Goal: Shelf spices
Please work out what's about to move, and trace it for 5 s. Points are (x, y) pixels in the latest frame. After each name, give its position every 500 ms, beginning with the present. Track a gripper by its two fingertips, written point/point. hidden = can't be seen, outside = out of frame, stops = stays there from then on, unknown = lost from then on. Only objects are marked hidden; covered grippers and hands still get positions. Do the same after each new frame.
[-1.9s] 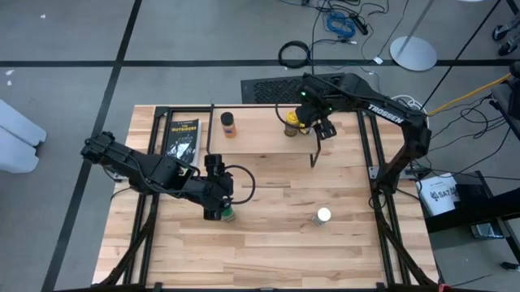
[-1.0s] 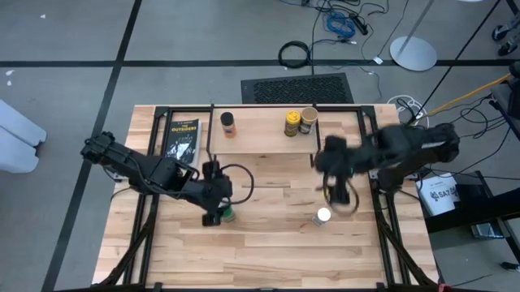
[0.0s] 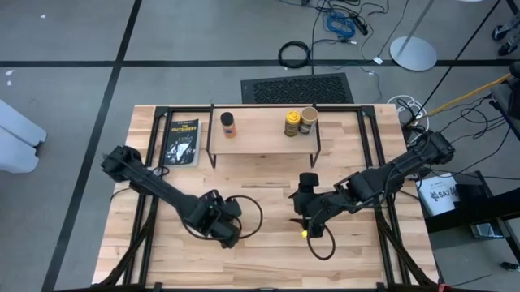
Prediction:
green-lidded spice jar: hidden hidden hidden hidden hidden hidden hidden hidden (248, 147) (234, 105) (220, 91)
robot's left gripper: (226, 209)/(234, 226) (224, 206)/(232, 223) (224, 207)/(232, 224) (221, 197)/(234, 210) (220, 204)/(231, 218) (223, 204)/(230, 215) (218, 202)/(222, 213) (235, 177)/(237, 190) (244, 137)/(244, 151) (231, 93)/(232, 107) (208, 81)/(214, 93)

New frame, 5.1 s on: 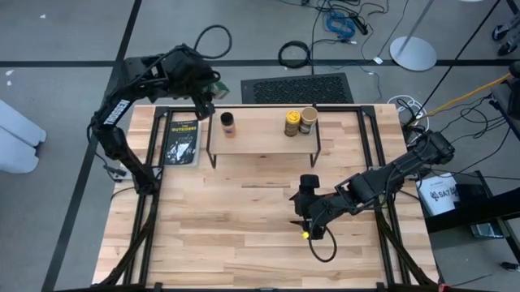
green-lidded spice jar: (217, 89) (210, 104) (203, 118) (197, 133) (203, 129) (209, 126) (212, 123) stops
robot's left gripper: (208, 82)/(214, 94) (211, 102)/(214, 115) (178, 98)/(181, 111) (189, 124)/(192, 136) (204, 127)/(205, 139) (206, 116)/(206, 128) (211, 117)/(210, 128) (214, 117)/(212, 128) (214, 115)/(213, 128) (215, 110)/(213, 125) (215, 109)/(215, 124)

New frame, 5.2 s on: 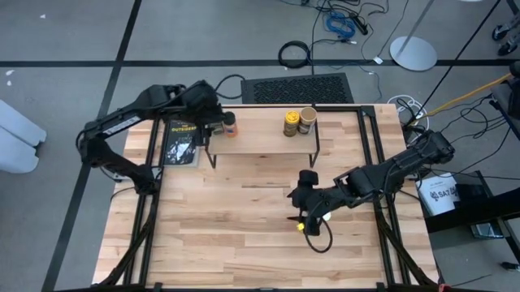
white-lidded spice jar: (322, 217) (322, 217) hidden hidden hidden hidden hidden (279, 190) stops
robot's left gripper: (215, 112)/(215, 128) (220, 132)/(222, 149) (230, 154)/(229, 172) (231, 156)/(231, 175) (235, 160)/(235, 179) (242, 161)/(242, 180) (260, 175)/(258, 194) (274, 181)/(273, 201) (278, 170)/(281, 194) (283, 178)/(283, 201) (285, 181)/(284, 195)
robot's right gripper: (289, 217)/(288, 197) (325, 210)/(331, 192) (322, 220)/(332, 203) (319, 223)/(329, 207) (318, 219)/(326, 206) (319, 219)/(324, 210) (296, 205)/(299, 194) (285, 193)/(286, 181) stops

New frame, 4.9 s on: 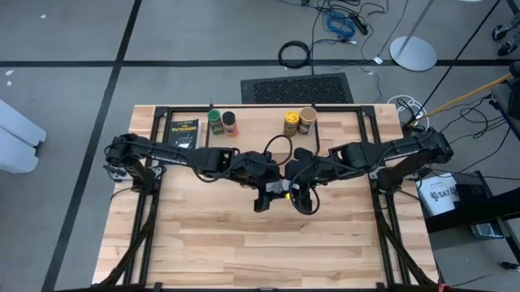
white-lidded spice jar: (279, 187) (279, 187) (278, 178) (266, 155) (258, 139) (259, 141) (259, 142) (259, 142) (258, 139) (255, 124) (245, 118)
robot's left gripper: (285, 180)/(284, 197) (285, 182)/(284, 194) (280, 174)/(280, 186) (259, 133)/(261, 147) (260, 133)/(262, 146) (261, 135)/(263, 148) (261, 137)/(263, 150) (261, 136)/(263, 150) (254, 130)/(257, 146) (224, 116)/(229, 132) (220, 122)/(224, 139)
robot's right gripper: (282, 193)/(283, 180) (282, 192)/(282, 179) (279, 172)/(280, 148) (274, 150)/(275, 125) (265, 147)/(262, 125) (263, 152)/(259, 131) (261, 150)/(257, 131) (260, 147)/(258, 135) (259, 143)/(258, 131) (256, 129)/(255, 116) (244, 120)/(244, 109)

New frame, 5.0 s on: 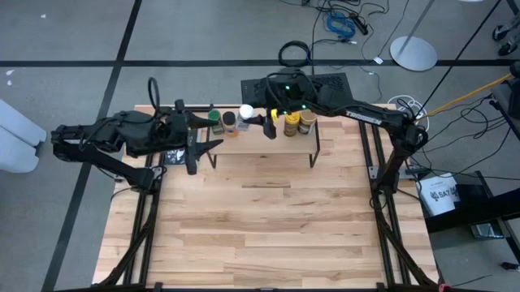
white-lidded spice jar: (245, 118) (246, 119) (259, 120) (269, 120) (271, 121) stops
robot's left gripper: (220, 122)/(224, 139) (219, 124)/(223, 141) (221, 128)/(225, 144) (222, 129)/(226, 146) (222, 129)/(226, 146) (223, 130)/(226, 146) (223, 130)/(227, 146) (229, 133)/(233, 149) (233, 146)/(234, 153) (231, 157)/(231, 157) (228, 162)/(229, 162)
robot's right gripper: (244, 120)/(244, 109) (245, 121)/(246, 111) (256, 123)/(257, 113) (267, 123)/(268, 114) (269, 126)/(270, 116) (271, 125)/(272, 114) (278, 120)/(279, 108) (301, 145)/(301, 131) (322, 166)/(322, 159) (337, 165)/(337, 165) (331, 172)/(331, 172)

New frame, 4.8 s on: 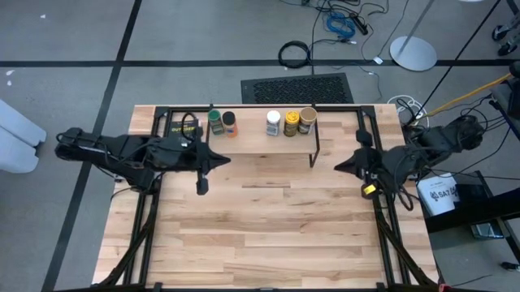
robot's left gripper: (231, 160)/(231, 160) (225, 165)/(225, 165) (222, 174)/(222, 174) (220, 180)/(220, 180) (216, 183)/(216, 183) stops
robot's right gripper: (335, 168)/(335, 168) (326, 178)/(326, 178) (321, 183)/(321, 183) (319, 190)/(319, 190) (317, 195)/(317, 195) (318, 199)/(318, 199) (319, 199)/(319, 199) (321, 196)/(321, 196) (323, 188)/(323, 188) (322, 180)/(322, 180) (323, 175)/(323, 175)

